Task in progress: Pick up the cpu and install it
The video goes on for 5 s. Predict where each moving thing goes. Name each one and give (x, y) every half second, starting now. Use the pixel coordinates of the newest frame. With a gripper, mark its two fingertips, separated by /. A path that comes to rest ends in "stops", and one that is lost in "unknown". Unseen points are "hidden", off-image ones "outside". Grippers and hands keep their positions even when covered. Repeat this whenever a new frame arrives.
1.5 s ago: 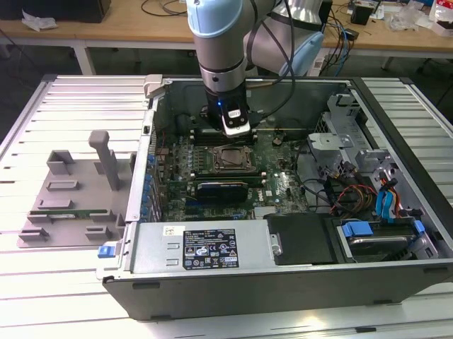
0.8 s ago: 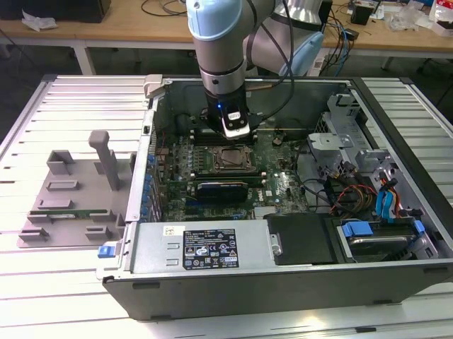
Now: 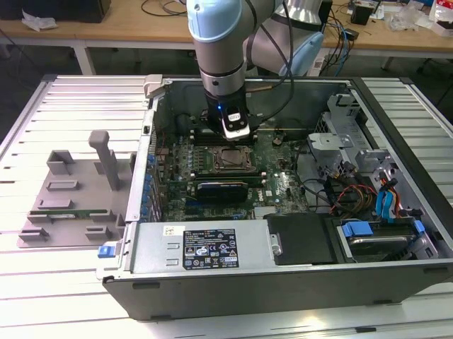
gripper: (234, 146)/(234, 146) (236, 146)/(235, 146) (236, 141)/(236, 141) (237, 135)/(237, 135) (237, 136)/(237, 136) (238, 141)/(238, 141) (237, 146)/(237, 146) (235, 150)/(235, 150) (234, 150)/(234, 150) (233, 152)/(233, 152) (232, 155)/(231, 155)

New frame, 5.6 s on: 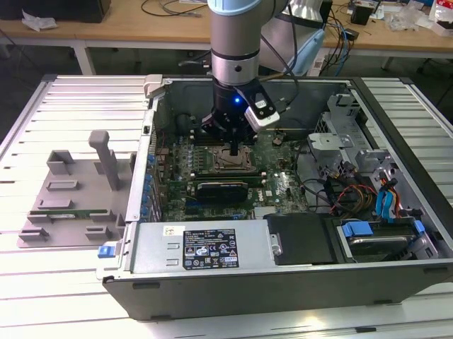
gripper: (235, 154)/(235, 154) (235, 154)/(235, 154) (235, 154)/(235, 154) (235, 153)/(235, 153) (236, 157)/(235, 157) (236, 161)/(236, 161) (236, 164)/(236, 164) (232, 166)/(232, 166) (229, 167)/(229, 167) stops

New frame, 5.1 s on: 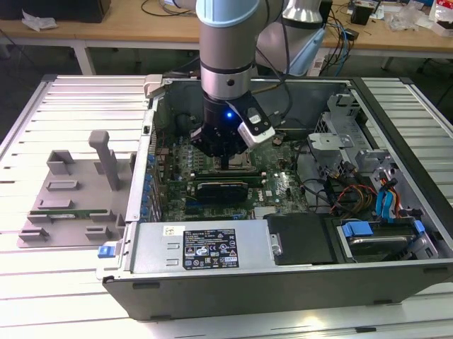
gripper: (226, 168)/(226, 168) (223, 170)/(223, 170) (224, 171)/(224, 171) (222, 171)/(221, 171) (221, 167)/(221, 167) (221, 167)/(221, 167) (221, 169)/(221, 169) (222, 168)/(221, 168) (216, 169)/(216, 169) stops

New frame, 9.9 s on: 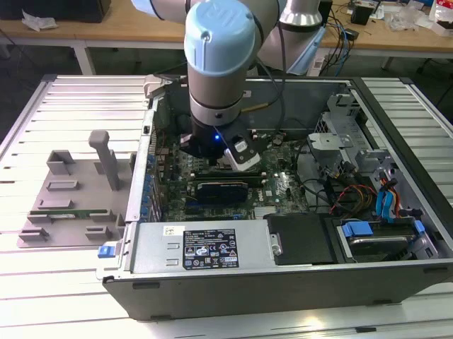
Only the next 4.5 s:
gripper: (214, 163)/(214, 163) (215, 168)/(215, 168) (215, 167)/(215, 167) (215, 163)/(215, 163) (216, 159)/(216, 159) (221, 157)/(221, 157) (233, 157)/(233, 157) (234, 155)/(234, 155) stops

